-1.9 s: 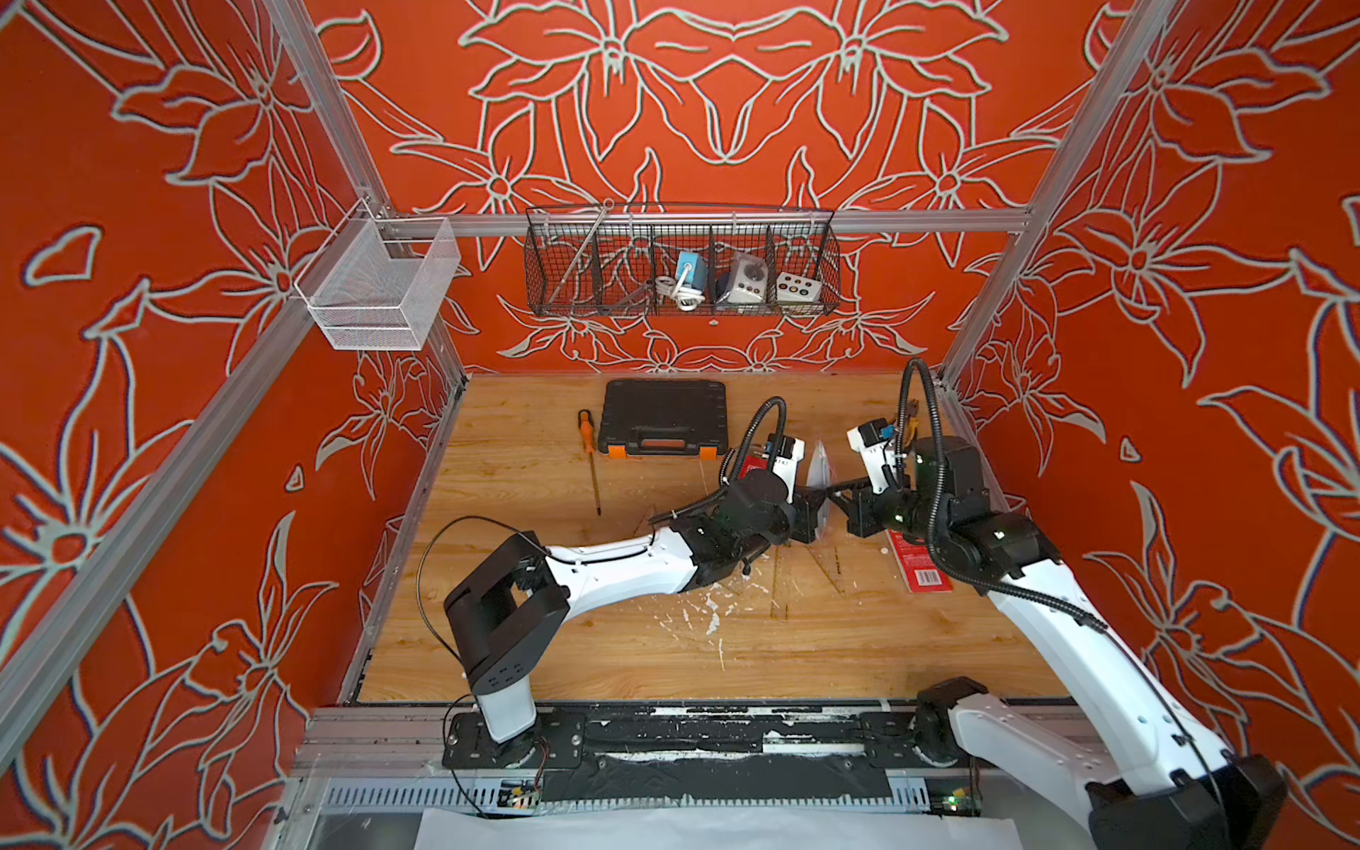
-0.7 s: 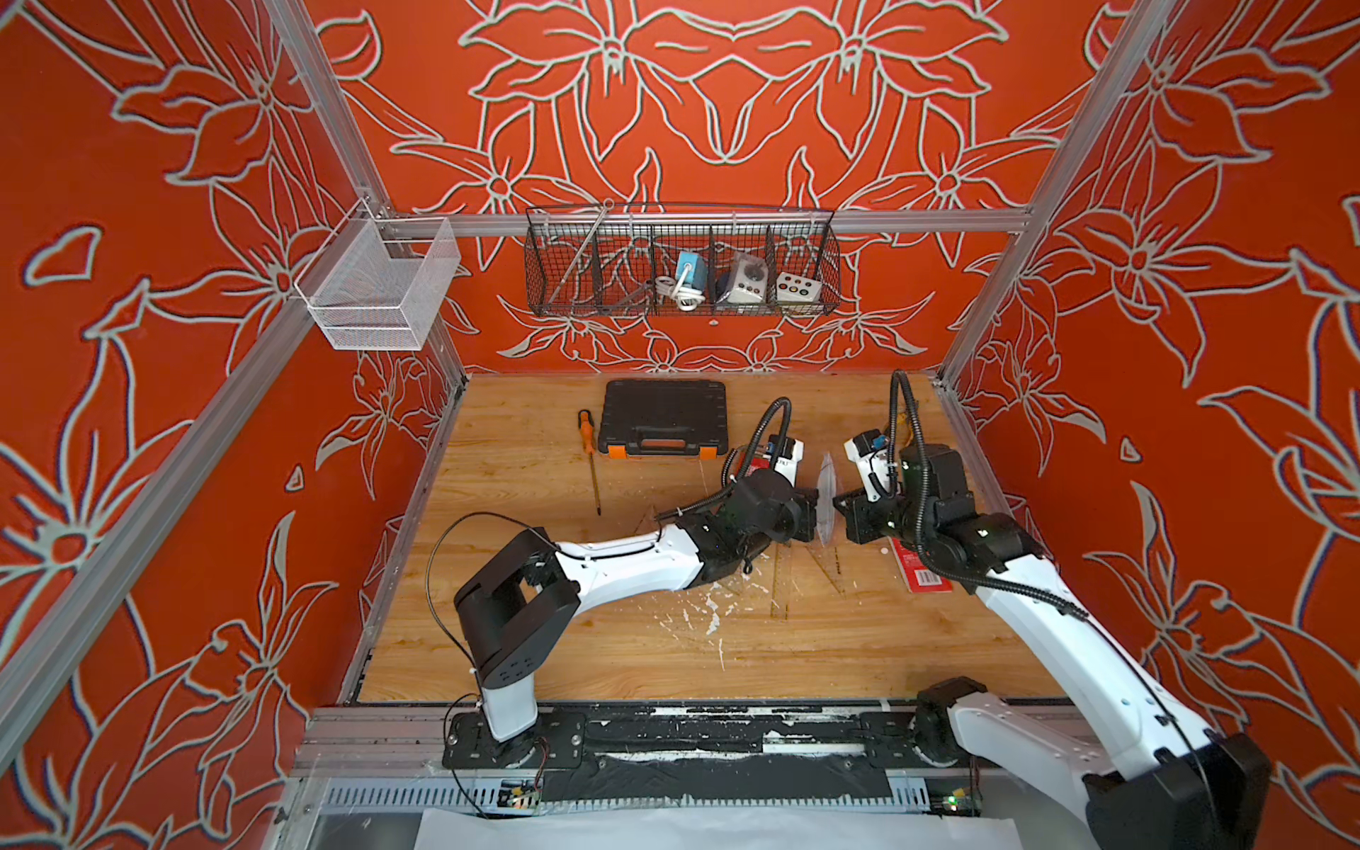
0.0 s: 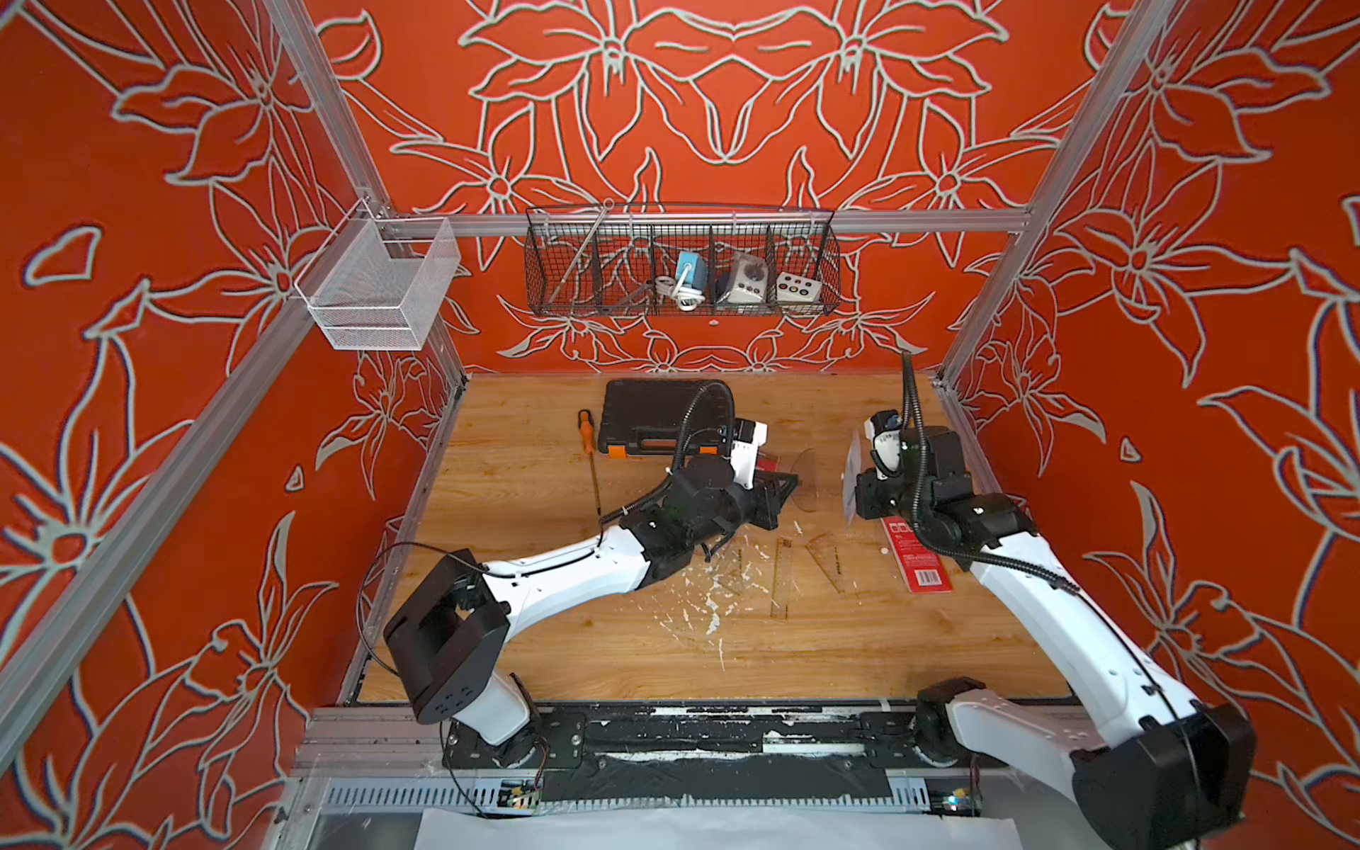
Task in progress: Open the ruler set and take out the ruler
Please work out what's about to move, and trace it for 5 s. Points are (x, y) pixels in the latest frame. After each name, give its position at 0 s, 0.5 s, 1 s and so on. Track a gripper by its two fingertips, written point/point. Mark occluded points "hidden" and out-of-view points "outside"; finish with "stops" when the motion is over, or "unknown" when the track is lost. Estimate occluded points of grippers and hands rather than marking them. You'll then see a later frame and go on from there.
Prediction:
red ruler set pouch: (852, 476) (881, 472) (884, 472) (884, 472) (877, 473) (850, 479) (833, 476) (827, 476) stops
robot's left gripper: (797, 480)/(797, 480) (818, 469)/(818, 469) (810, 468)/(810, 468) (806, 471)/(812, 469) (801, 460)/(812, 458) (809, 473)/(818, 476) (828, 500)/(828, 500) (829, 499)/(829, 499) (824, 497)/(825, 498) stops
robot's right gripper: (861, 478)/(862, 478) (890, 475)/(891, 475) (894, 480)/(894, 480) (895, 479)/(896, 479) (888, 480)/(889, 479) (855, 485)/(855, 485) (838, 481)/(838, 481) (831, 483)/(831, 483) stops

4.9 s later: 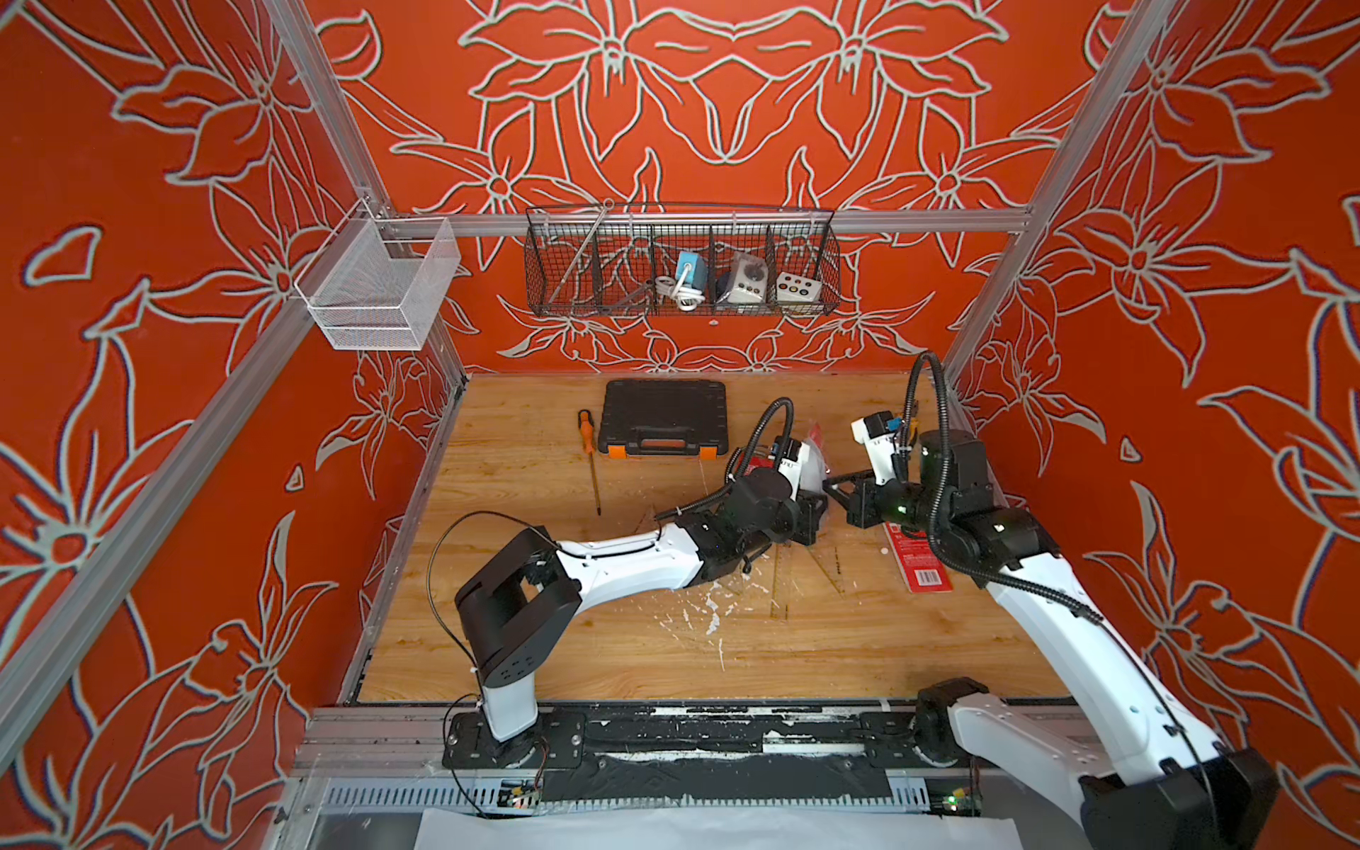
red ruler set pouch: (816, 476) (819, 474) (831, 475) (844, 476) (854, 476) (858, 478) (860, 479) (861, 481) (853, 483) (837, 484) (827, 484)
clear triangle ruler: hidden hidden (811, 485) (798, 535) (807, 598) (826, 622) (833, 625) stops
robot's left gripper: (819, 496)/(827, 499) (817, 492)/(817, 492) (808, 489)/(808, 489) (780, 539)/(780, 539) (797, 616)/(797, 616) (813, 626)/(813, 626) (817, 628)/(818, 628) (810, 625)/(816, 625) (826, 539)/(834, 541) (840, 507)/(840, 507) (828, 506)/(828, 506)
robot's right gripper: (824, 484)/(824, 484) (828, 482)/(828, 481) (835, 480)/(835, 480) (852, 478)/(852, 478) (860, 478)/(860, 478) (864, 482)/(864, 482) (866, 484)/(866, 483) (868, 485)/(869, 485) (860, 488)/(861, 488) (843, 490)/(843, 490) (836, 492)/(836, 492)

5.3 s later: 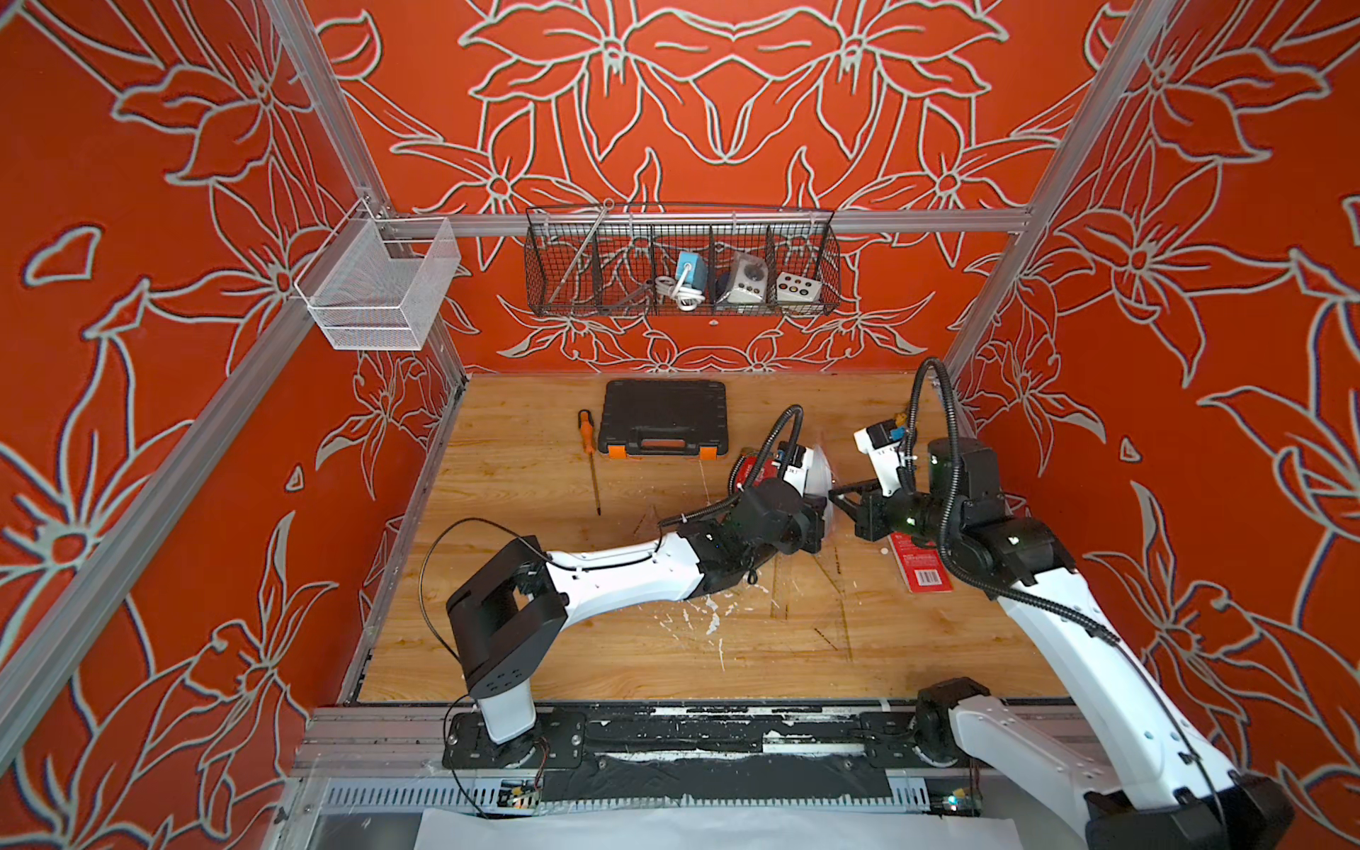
red ruler set pouch: (820, 484) (818, 484) (820, 484) (817, 483) (819, 483) (822, 488) (827, 491) (834, 498) (822, 494) (810, 493) (873, 499)
clear straight ruler: hidden hidden hidden hidden hidden hidden hidden hidden (808, 480) (805, 436) (746, 429)
robot's left gripper: (822, 499)/(825, 500) (821, 484)/(829, 486) (823, 483)/(834, 487) (821, 483)/(824, 485) (824, 479)/(829, 483) (822, 485)/(829, 492) (833, 477)/(840, 485) (843, 487)/(843, 487) (815, 492)/(815, 492) (802, 440)/(802, 440) (743, 436)/(743, 436)
robot's right gripper: (830, 494)/(831, 494) (825, 495)/(825, 495) (819, 495)/(819, 495) (813, 494)/(813, 494) (810, 493)/(810, 493) (808, 499)/(808, 499) (806, 504)/(806, 504) (809, 508)/(809, 508) (819, 497)/(820, 497) (818, 494)/(818, 494) (882, 496)/(883, 496)

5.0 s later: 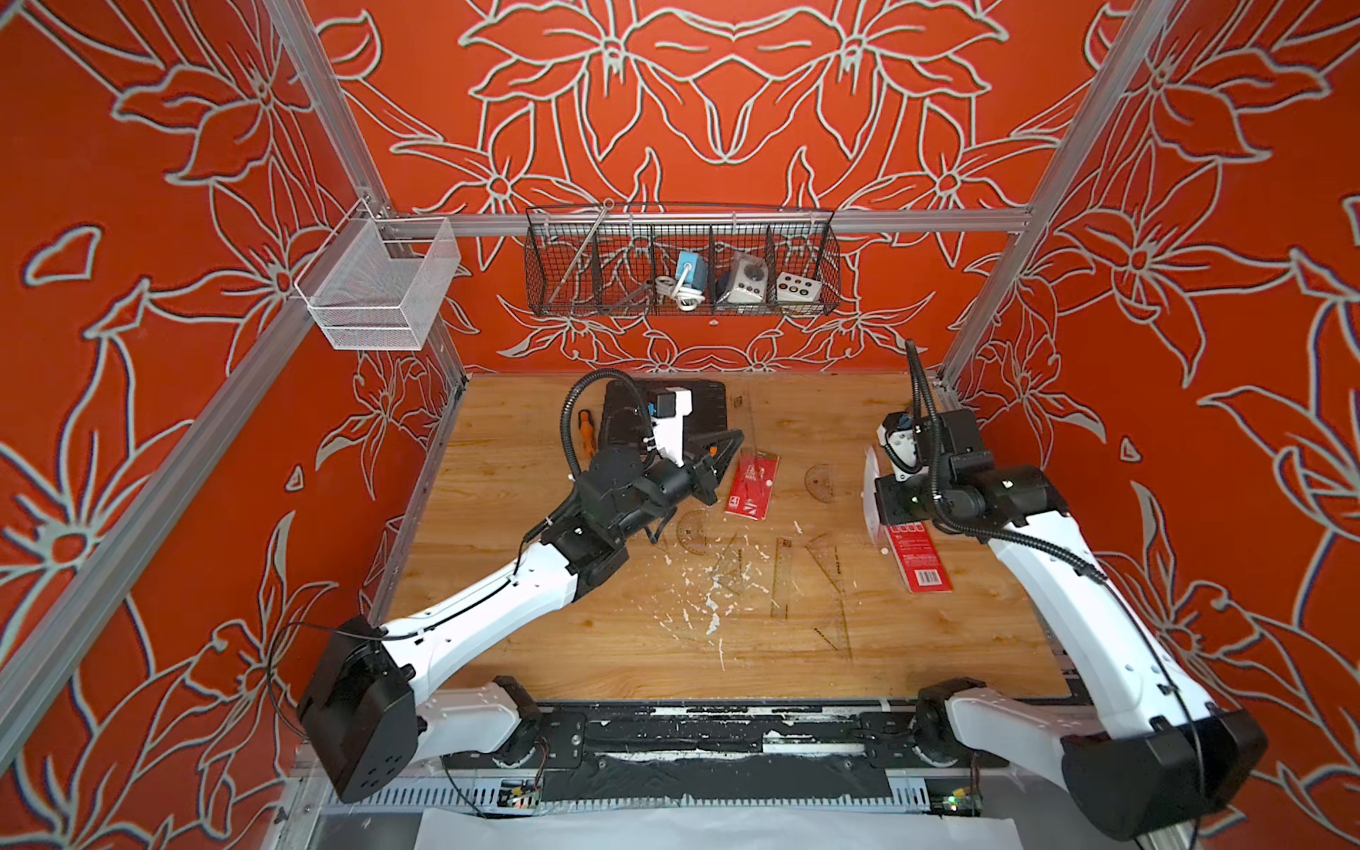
red ruler set pouch: (873, 499) (920, 529) (927, 552) stops
clear straight ruler: (746, 429) (757, 516) (812, 548) (858, 557) (865, 576) stops
robot's left gripper: (743, 436)/(743, 436) (755, 519)/(755, 519) (807, 547)/(807, 547) (855, 546)/(855, 546) (865, 558)/(865, 558) (861, 562)/(864, 561) (846, 554)/(859, 551) (785, 481)/(802, 481) (733, 476)/(747, 477) (737, 485)/(743, 485) (732, 487)/(736, 487)
robot's right gripper: (882, 496)/(883, 496) (930, 514)/(930, 514) (900, 533)/(919, 530) (896, 511)/(932, 509) (893, 506)/(936, 505) (890, 505)/(933, 504) (882, 504)/(923, 503) (844, 495)/(878, 497) (805, 486)/(832, 494) (771, 479)/(793, 488) (754, 477)/(771, 484)

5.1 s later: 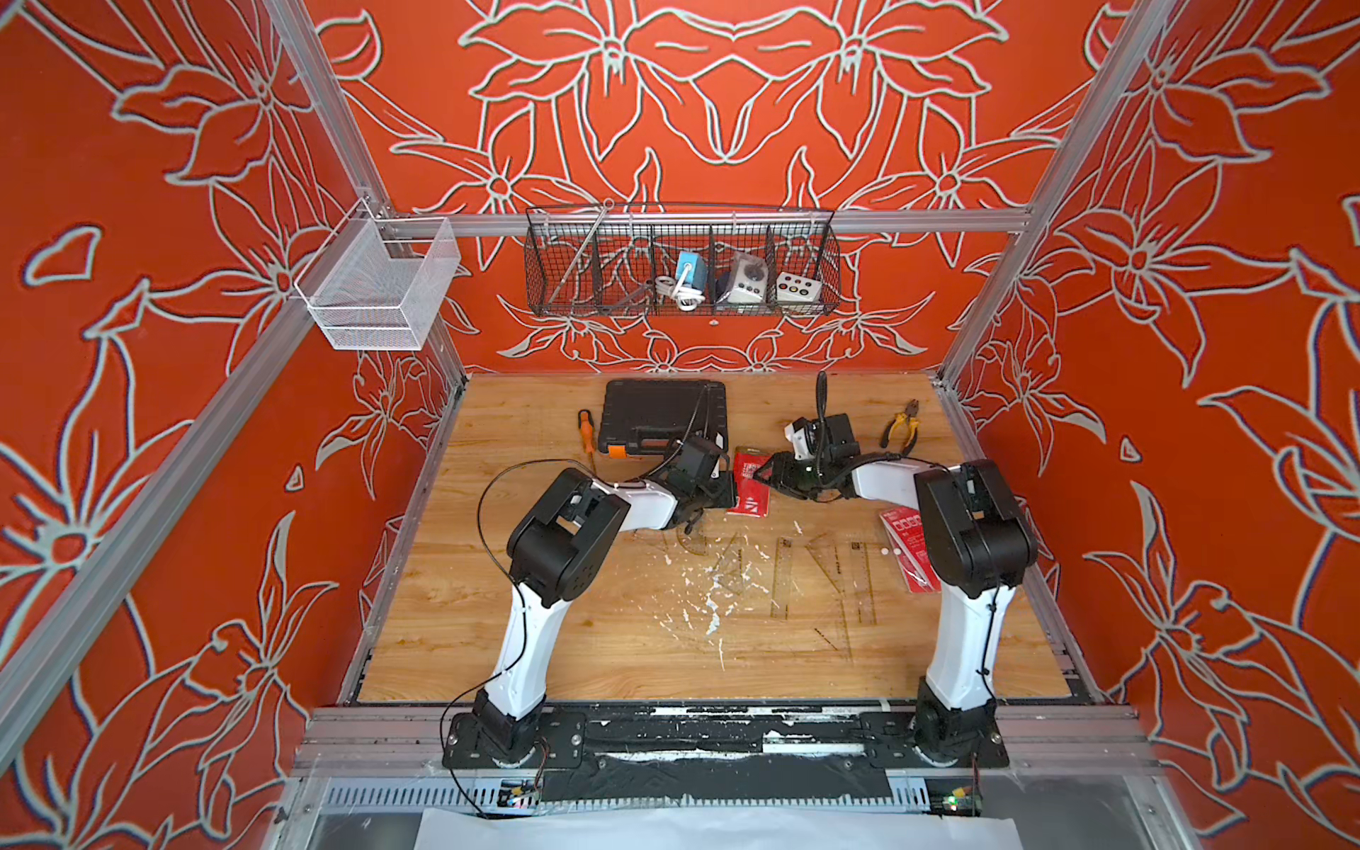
red ruler set with gold top: (748, 480) (748, 478) (760, 464) (767, 454) (754, 459) (743, 462) stops
robot's right gripper: (753, 476)/(768, 483) (756, 479)/(757, 479) (767, 465)/(768, 466) (782, 454)/(782, 454) (767, 458)/(767, 458) (755, 463)/(756, 463) (761, 477)/(775, 474) (759, 472)/(780, 465) (767, 463)/(781, 458) (763, 459)/(775, 454) (767, 456)/(767, 456)

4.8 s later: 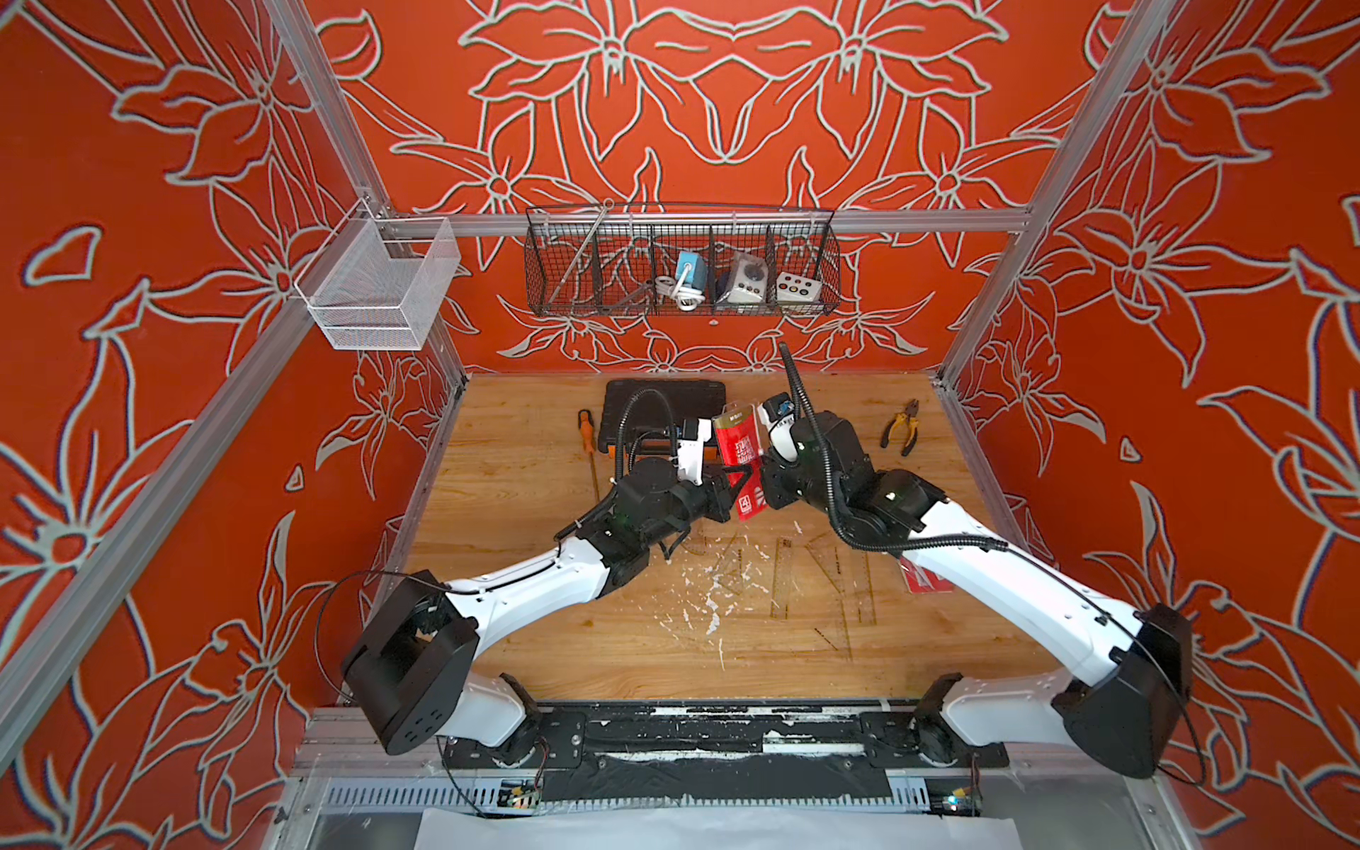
red ruler set with gold top: (742, 463) (745, 465) (748, 468) (741, 468) (713, 465) (711, 473) (717, 478) (723, 483) (732, 486) (759, 485) (776, 484)
robot's left gripper: (750, 470)/(751, 470) (751, 471)/(752, 472) (750, 475)/(751, 475) (749, 476)/(750, 476) (710, 472)/(711, 472) (715, 484)/(716, 485) (725, 492)/(726, 492) (727, 498)/(728, 499) (727, 497)/(728, 498) (720, 489)/(735, 495) (711, 487)/(718, 489)
robot's right gripper: (766, 457)/(766, 457) (771, 457)/(771, 457) (775, 459)/(775, 459) (786, 458)/(789, 457) (798, 489)/(819, 481) (766, 507)/(768, 506) (741, 496)/(758, 487) (749, 474)/(761, 468) (746, 478)/(748, 478) (771, 473)/(772, 473) (775, 501)/(775, 501)

